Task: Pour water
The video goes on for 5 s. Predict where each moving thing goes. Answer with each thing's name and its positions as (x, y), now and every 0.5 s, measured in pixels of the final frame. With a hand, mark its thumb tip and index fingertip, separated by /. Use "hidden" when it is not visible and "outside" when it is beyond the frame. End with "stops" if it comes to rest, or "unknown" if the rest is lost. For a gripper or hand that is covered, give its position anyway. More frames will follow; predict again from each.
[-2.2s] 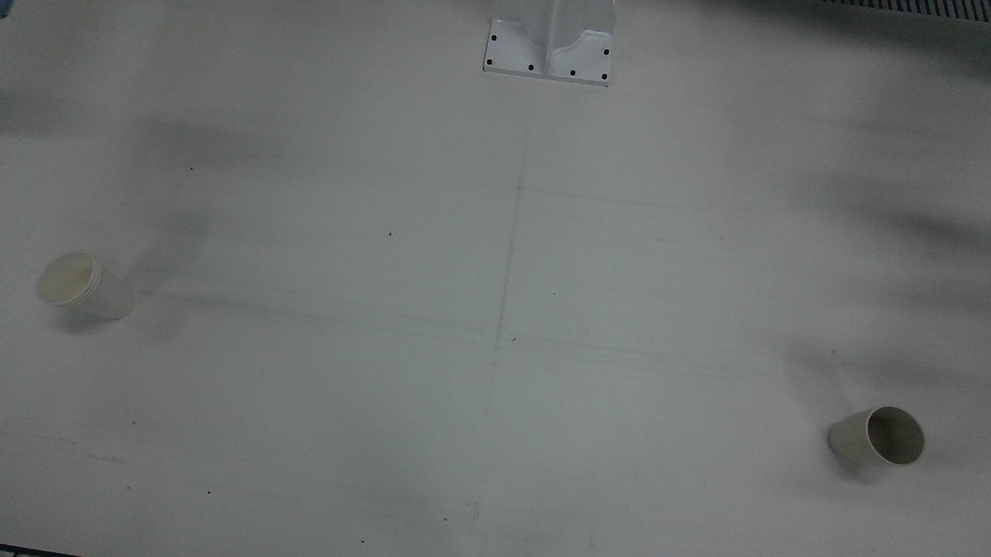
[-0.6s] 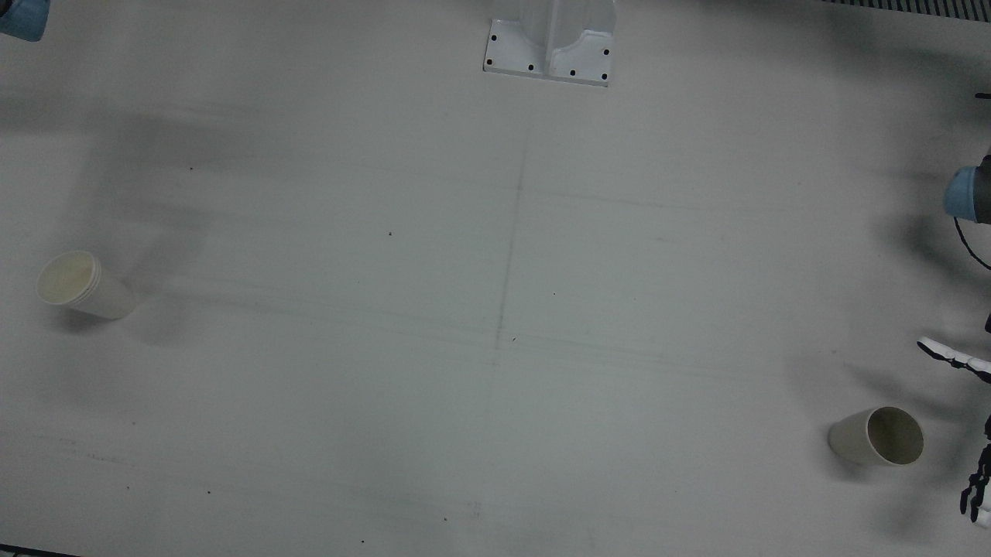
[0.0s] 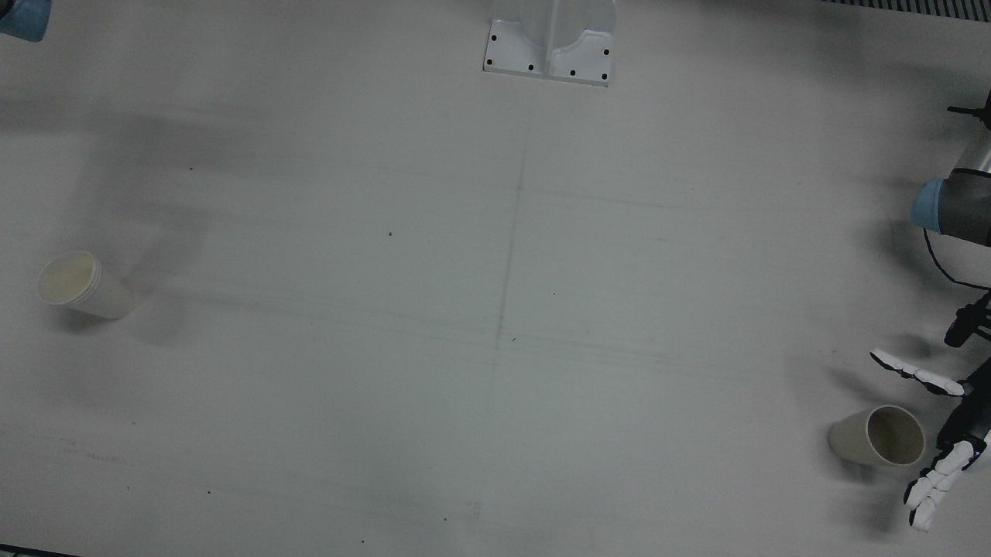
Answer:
beige cup: (876, 438) (876, 438) (876, 438) (876, 438) (869, 434) (856, 428) (843, 422) (844, 424) (855, 433) (866, 441) (898, 425)
right robot hand: (872, 353)/(907, 501) (870, 364)/(903, 515) (867, 371)/(894, 518) (864, 373)/(890, 524) (851, 372)/(872, 518) (830, 367)/(841, 505) (809, 362)/(811, 491) (803, 369)/(805, 480) (807, 384)/(815, 470) (811, 399)/(825, 459) (839, 392)/(858, 444)

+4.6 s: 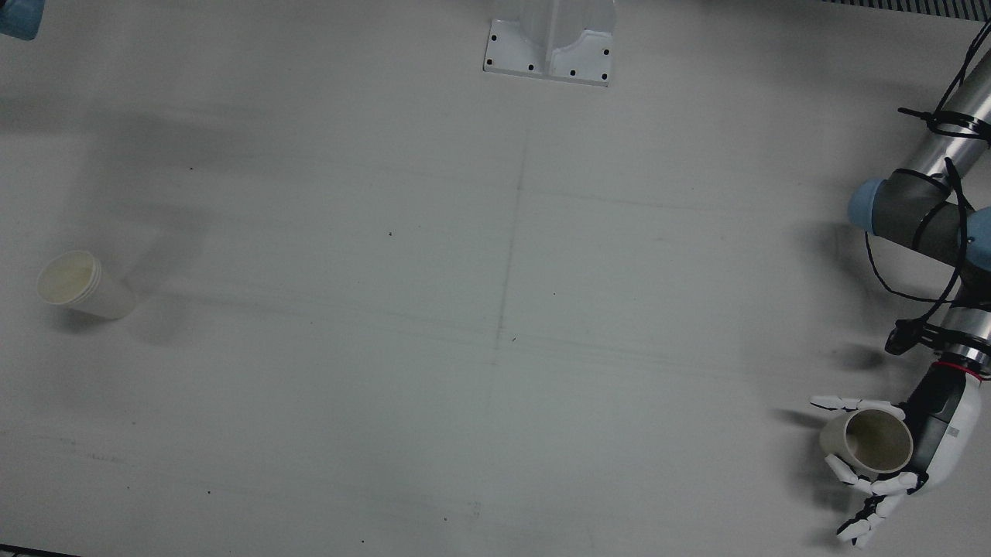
beige cup: (867, 442) (904, 422) (940, 401) (956, 391) (962, 387) (962, 385) (968, 387) (971, 384) (974, 381) stops
left robot hand: outside outside outside outside (51, 213)/(0, 348) (69, 209)/(0, 347) (107, 219)/(18, 354) (116, 225)/(22, 356) (119, 229)/(23, 356) (116, 231)/(14, 358) (113, 233)/(5, 360)
right robot hand: (811, 401)/(827, 458) (843, 391)/(863, 442) (875, 380)/(899, 426) (887, 375)/(914, 418) (891, 372)/(921, 414) (889, 371)/(920, 413) (897, 373)/(926, 413) (900, 370)/(930, 411) (903, 367)/(932, 408) stops

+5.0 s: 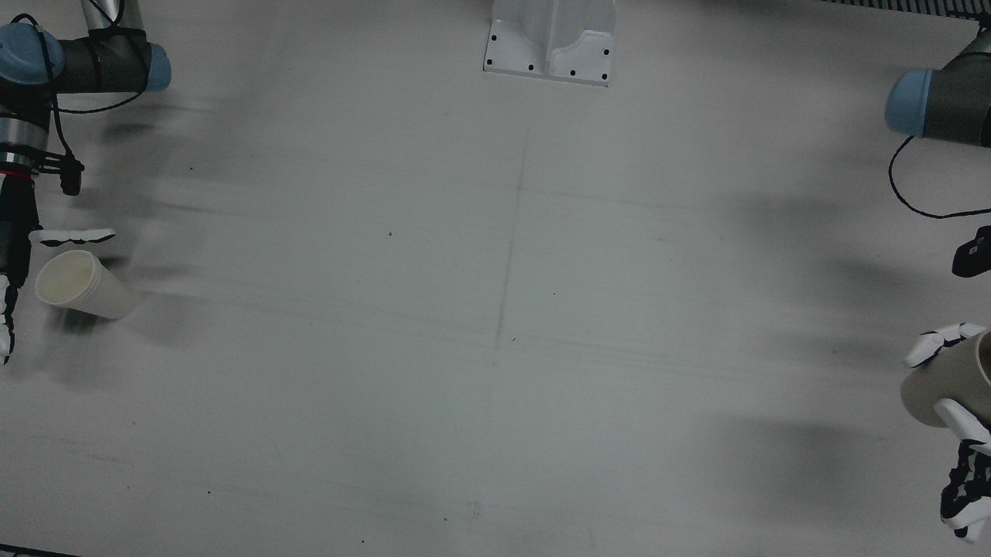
white paper cup: (85, 286) (86, 295) (87, 304) (70, 294) (48, 278) (32, 258) (42, 226) (53, 195) (125, 163) (202, 131) (225, 118)
beige cup: (979, 378) (981, 382) (984, 387) (985, 390) (985, 393) (944, 377) (737, 291) (530, 204) (452, 188) (386, 178) (361, 179)
left robot hand: (113, 234)/(5, 360) (124, 247)/(44, 353) (135, 261)/(83, 346) (121, 263)/(71, 330) (98, 260)/(39, 311) (83, 253)/(16, 287) (100, 228)/(35, 244) (118, 203)/(54, 202) (164, 158)/(133, 180) (213, 110)/(218, 160) (224, 93)/(242, 153)
right robot hand: (906, 364)/(937, 404) (915, 366)/(948, 407) (925, 369)/(960, 411) (934, 369)/(971, 413) (943, 369)/(982, 416) (915, 351)/(946, 399) (736, 268)/(720, 307) (557, 184)/(495, 215) (481, 168)/(418, 204) (414, 158)/(355, 201) (389, 159)/(331, 205)

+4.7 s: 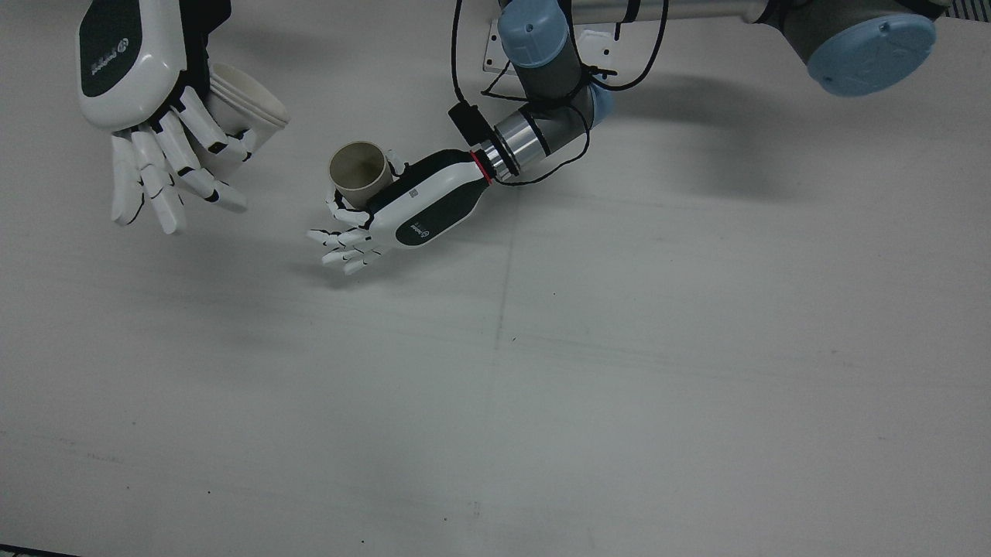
white paper cup: (231, 119) (221, 117) (211, 115) (186, 94) (33, 46) hidden hidden hidden hidden hidden hidden
beige cup: (361, 175) (361, 182) (362, 189) (361, 192) (452, 238) (631, 321) (803, 399) (842, 403) (881, 406) (895, 404) (867, 397)
left robot hand: (231, 93)/(249, 153) (220, 93)/(238, 153) (209, 93)/(227, 152) (181, 75)/(193, 128) (84, 59)/(19, 31) outside outside outside outside outside outside
right robot hand: (389, 155)/(331, 200) (390, 161)/(331, 208) (391, 167)/(330, 217) (392, 168)/(329, 214) (477, 209)/(411, 245) (616, 293)/(585, 328) (750, 372)/(750, 407) (791, 377)/(793, 413) (831, 382)/(835, 419) (851, 369)/(851, 418) (832, 337)/(821, 419)

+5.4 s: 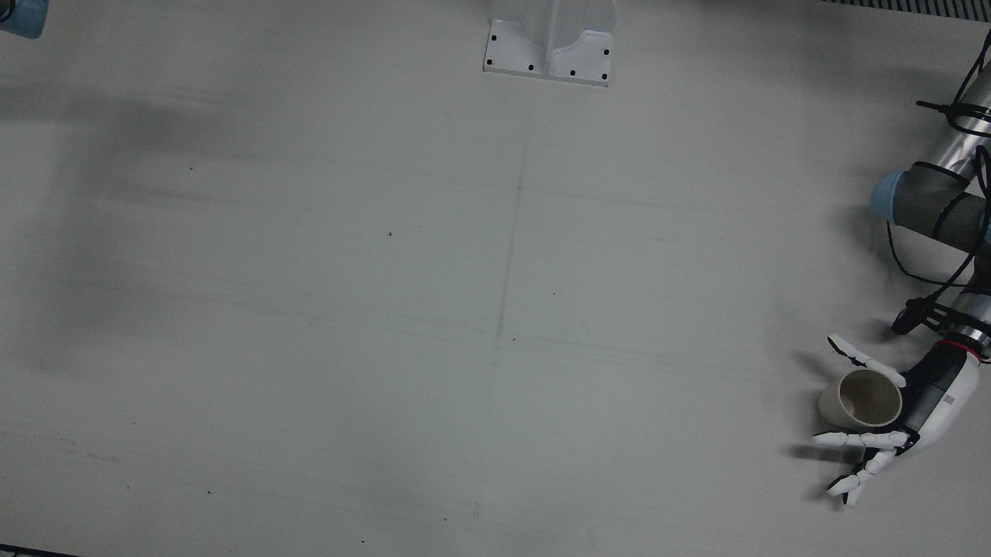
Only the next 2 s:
right robot hand: (828, 337)/(813, 439) (896, 352)/(891, 454) (964, 367)/(969, 468) outside outside

